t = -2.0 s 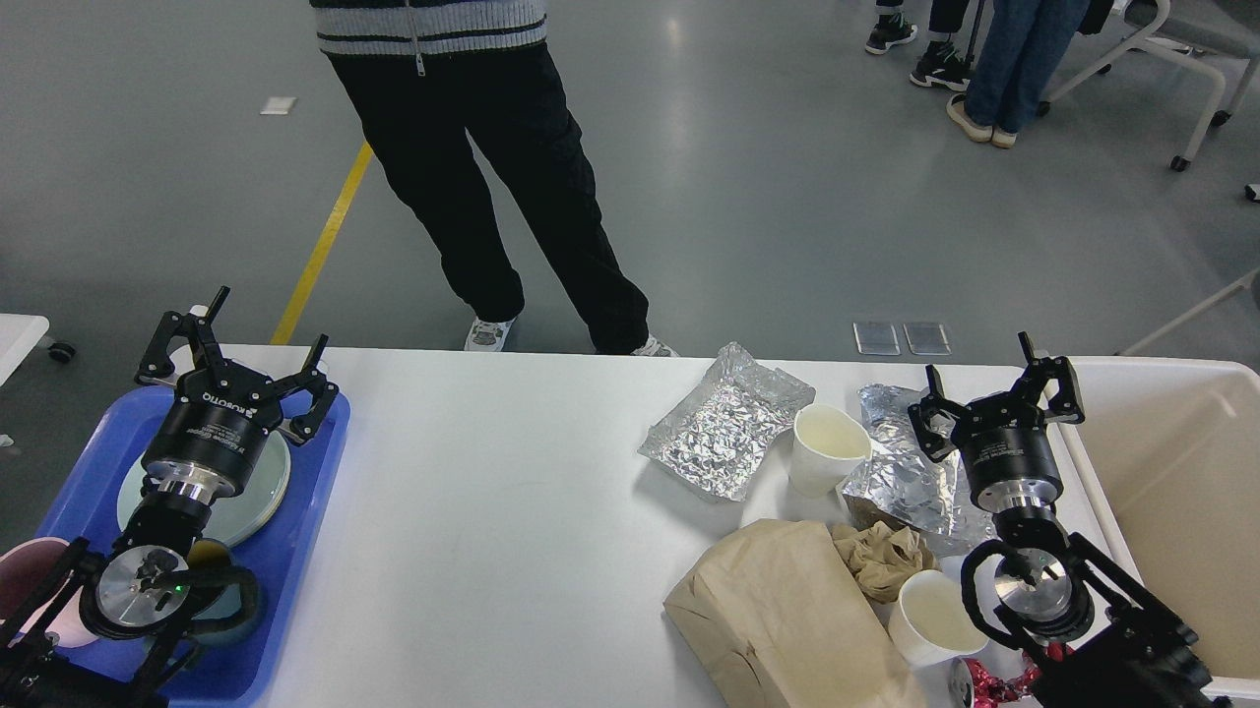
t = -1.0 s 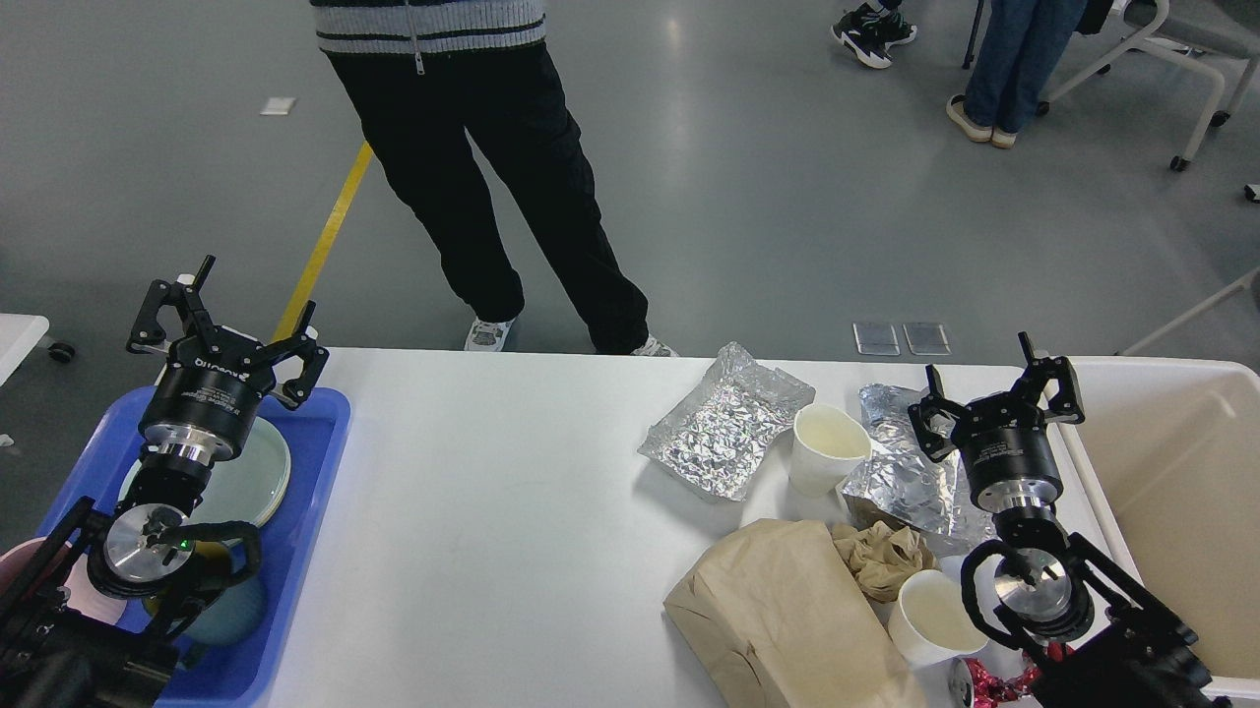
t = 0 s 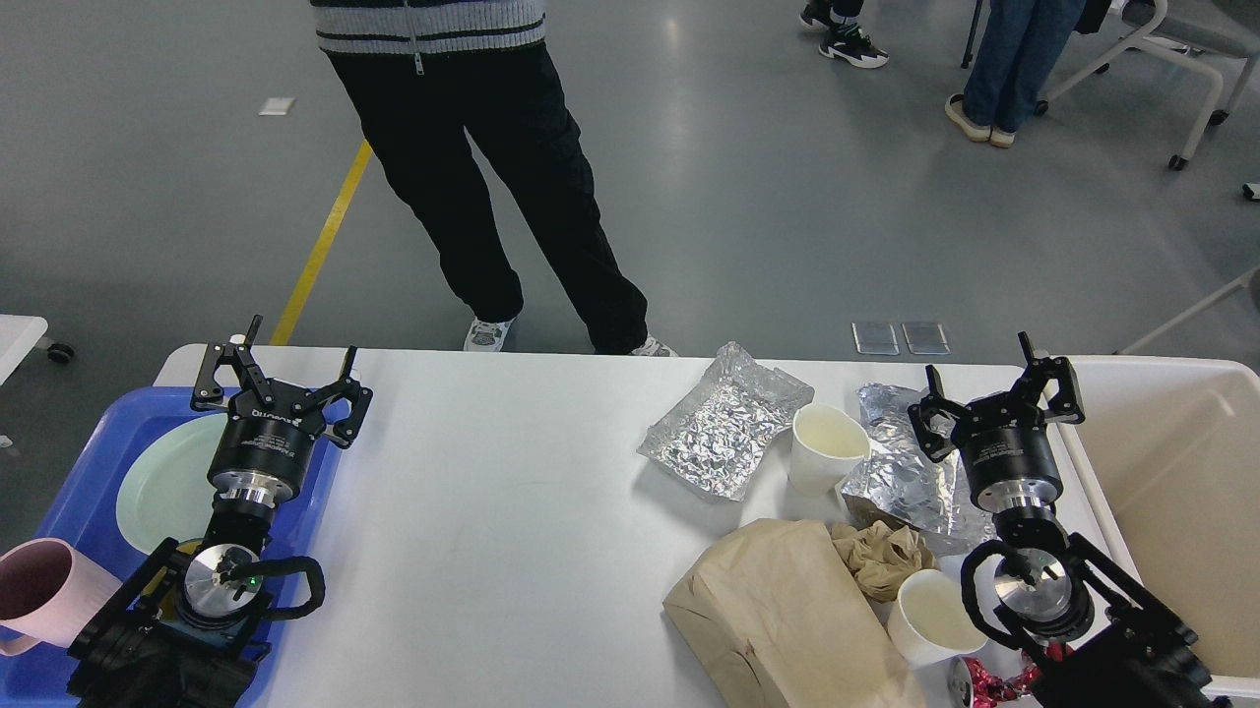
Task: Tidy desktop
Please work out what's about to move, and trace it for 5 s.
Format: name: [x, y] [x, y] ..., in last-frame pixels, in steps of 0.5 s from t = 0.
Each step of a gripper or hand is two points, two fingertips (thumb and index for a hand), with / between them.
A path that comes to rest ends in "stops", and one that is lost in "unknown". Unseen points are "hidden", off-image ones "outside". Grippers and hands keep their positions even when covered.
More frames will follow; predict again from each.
robot's right gripper: [1018, 325]/[933, 356] [1018, 325]/[933, 356] [1017, 325]/[933, 356] [1113, 298]/[1017, 323] [1118, 320]/[1025, 349] [1127, 301]/[1037, 340] [1130, 277]/[1039, 319] [1030, 212]/[1005, 292] [897, 261]/[971, 303] [924, 390]/[1045, 381] [870, 434]/[995, 422]

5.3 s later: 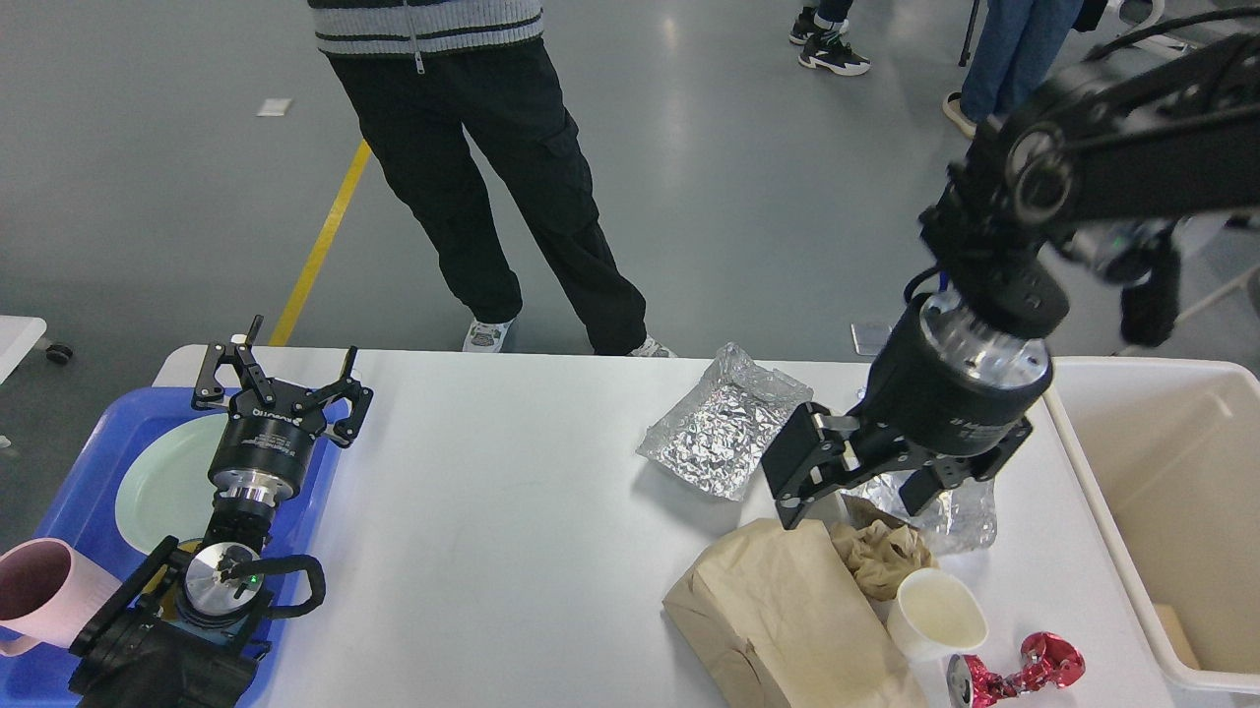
brown paper bag: [791, 621] [791, 621] [791, 621] [791, 622] [786, 628] [787, 633] [897, 540] [1060, 419] [1212, 375] hidden [1221, 545]
robot's right gripper: [788, 527]/[894, 512] [715, 637]/[798, 614] [706, 660]/[779, 639] [755, 661]/[755, 661] [754, 671]/[754, 671] [775, 658]/[775, 658] [796, 484]/[796, 484] [1021, 365]/[1021, 365] outside outside [1258, 513]/[1258, 513]

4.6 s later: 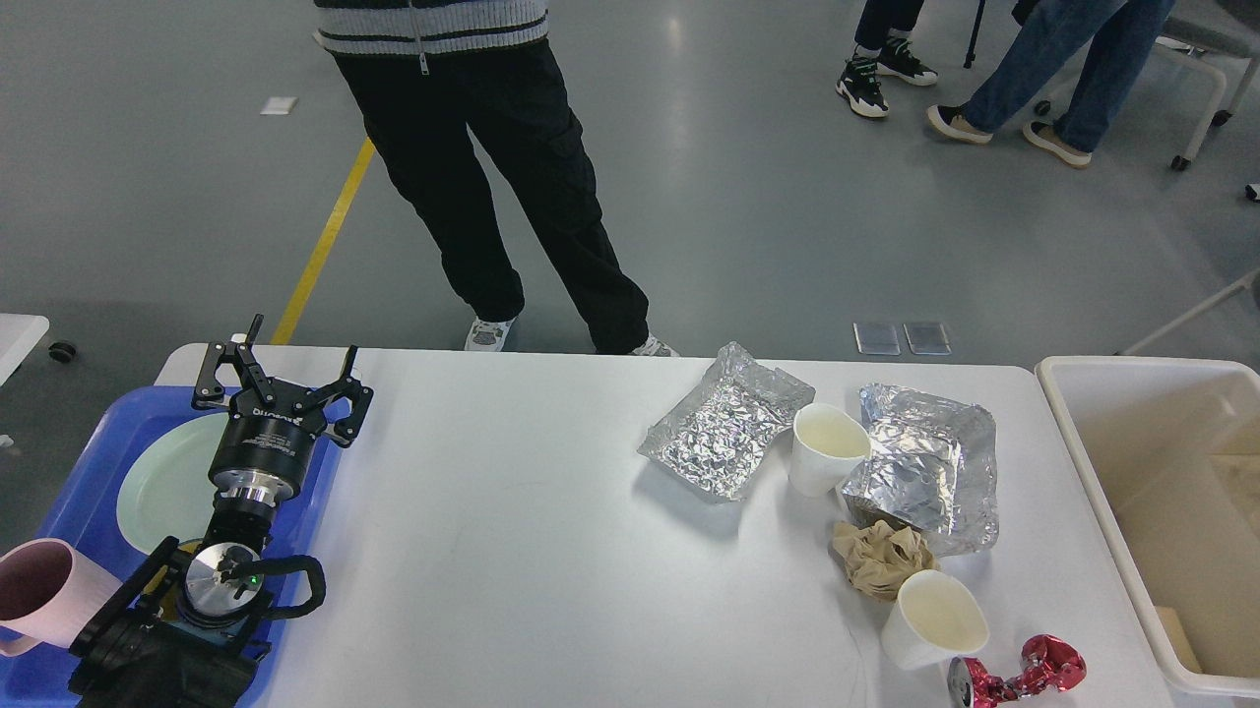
brown paper bag: hidden [1221, 545] [1214, 548] [1210, 542] [1184, 553] [1157, 564] stops
robot's right gripper: outside outside [1206, 584]/[1206, 584] [1178, 543]/outside [1178, 528]/outside [1112, 391]/[1193, 437] [957, 307]/[1064, 322] [902, 373]/[1027, 375] [918, 383]/[1031, 391] [959, 431]/[1055, 448] [946, 479]/[1024, 502]

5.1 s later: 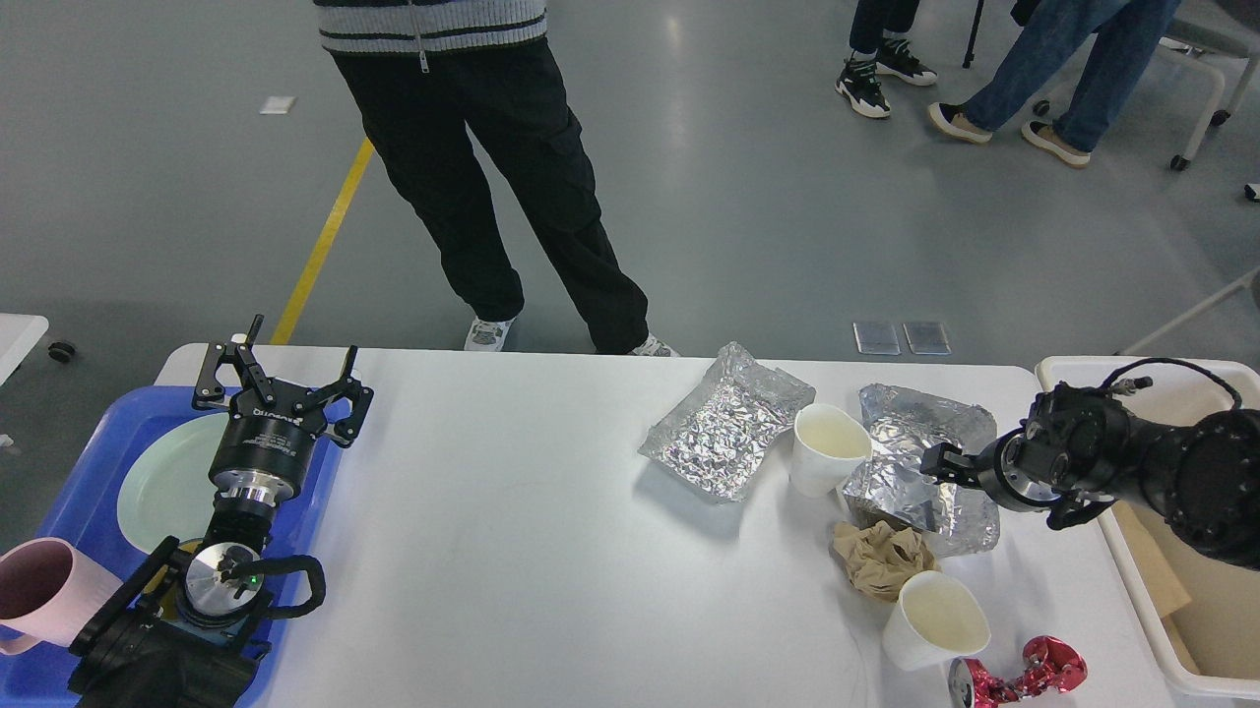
aluminium foil tray: [921, 468] [921, 468] [921, 468] [939, 465] [959, 456] [989, 414] [1020, 317] [1086, 309] [1234, 367] [1216, 475] [1208, 508]
hand on the left: outside outside outside outside outside outside outside [510, 199]/[496, 212] [438, 129]/[436, 143] [361, 67]/[350, 77] outside
hand on the right: outside outside outside outside outside outside outside [734, 51]/[734, 63] [659, 100]/[666, 113] [406, 158]/[420, 169] [280, 177]/[300, 188]
robot's right gripper: [942, 480]/[1018, 503] [955, 480]/[1031, 503] [959, 491]/[1001, 504] [976, 506]/[976, 506] [987, 499]/[987, 499] [1044, 435]/[1044, 435] [1084, 355]/[1084, 355] [1168, 353]/[1168, 353] outside outside outside

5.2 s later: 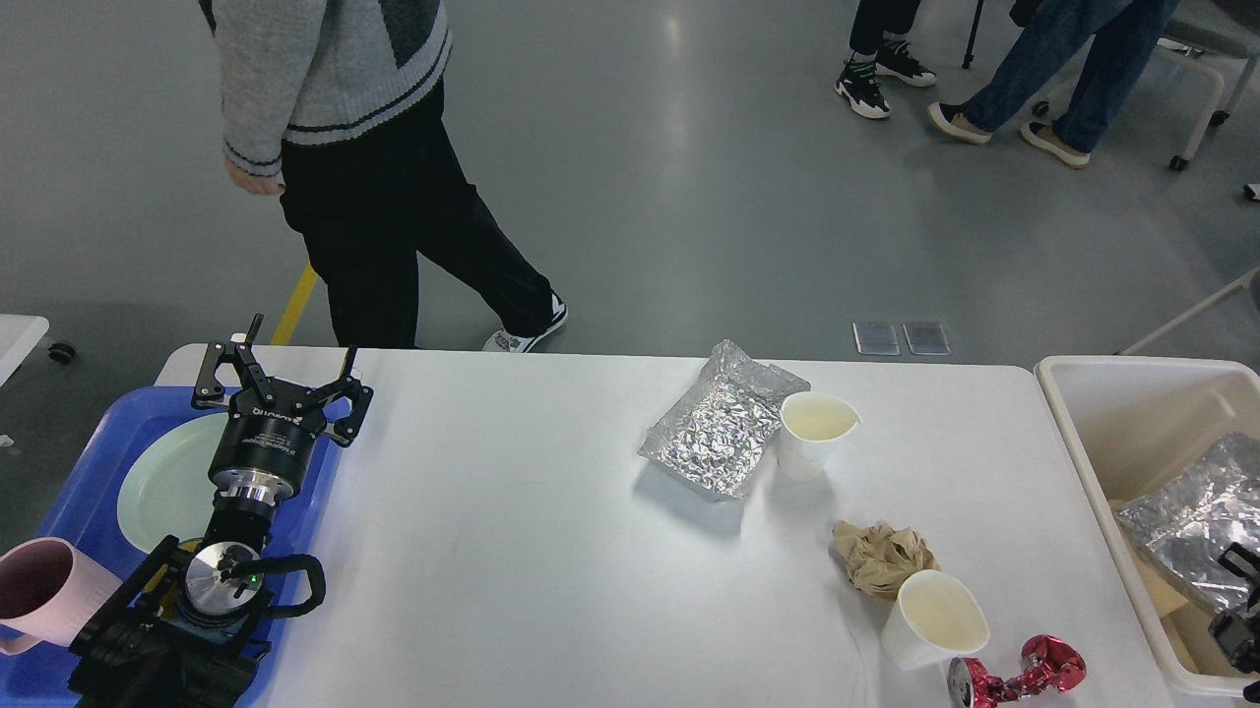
aluminium foil tray: [1205, 519] [1207, 541] [1172, 612] [1171, 614] [1171, 614] [1171, 614] [1171, 614] [1171, 614] [1171, 614] hidden hidden
hand on the right: [236, 183]/[258, 195] [182, 224]/[213, 230] [42, 172]/[77, 180] [10, 151]/[29, 155] outside [19, 145]/[40, 158] [39, 115]/[64, 126] [62, 103]/[85, 113] [41, 113]/[67, 122] [12, 138]/[39, 146] outside
robot's right gripper: outside outside outside [1206, 463]/outside [1085, 267]/[1197, 281] [929, 331]/[1056, 314] [886, 360]/[1009, 339] [700, 356]/[787, 325] [637, 457]/[692, 411] [670, 481]/[720, 441] [682, 500]/[719, 470]

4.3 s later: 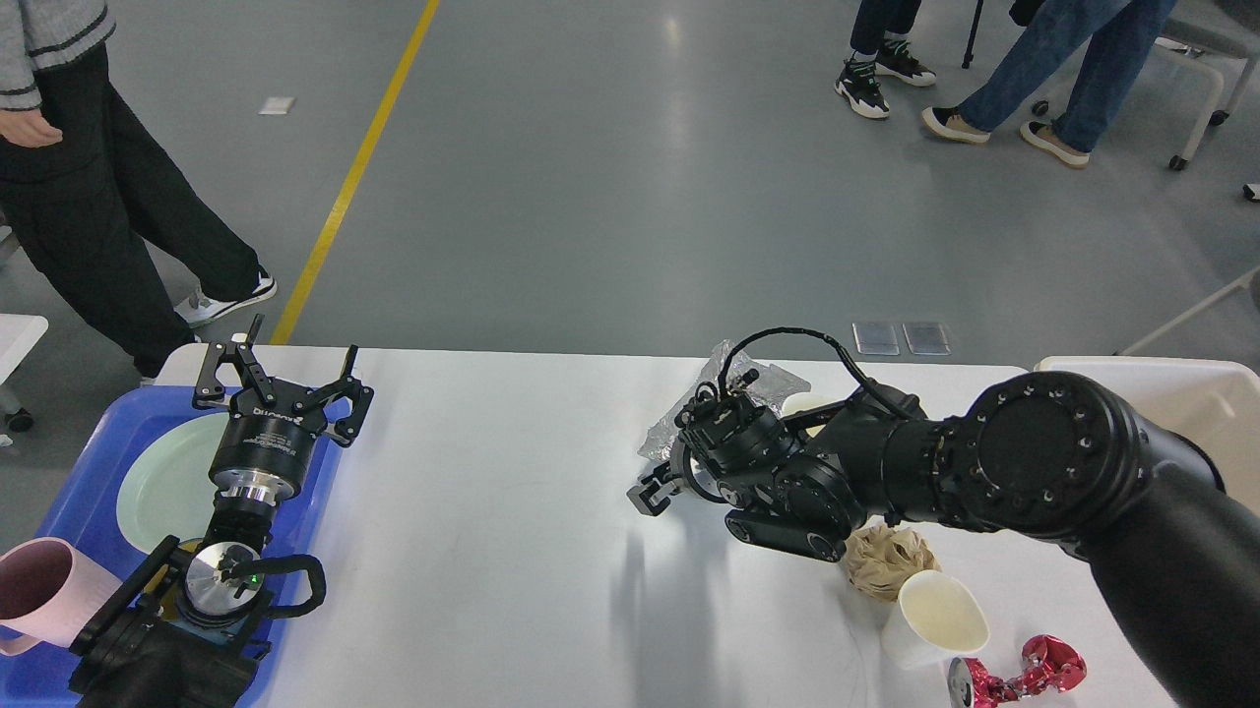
crinkled foil sheet: [722, 421] [729, 420] [736, 419] [740, 419] [713, 341] [821, 294] [1091, 293] [1165, 323] hidden hidden [1244, 632]
white paper cup: [815, 435] [822, 444] [830, 453] [841, 474] stops
hand on the right: [12, 138]/[39, 146] outside outside outside [18, 220]/[29, 234] outside [24, 92]/[47, 102] outside outside outside outside
robot's right gripper: [659, 484]/[712, 441] [679, 500]/[723, 465] [701, 490]/[701, 490] [693, 488]/[693, 488] [656, 386]/[656, 386] [781, 283]/[781, 283] [966, 288]/[966, 288] [1147, 255]/[1147, 255] outside outside [1209, 513]/[1209, 513]

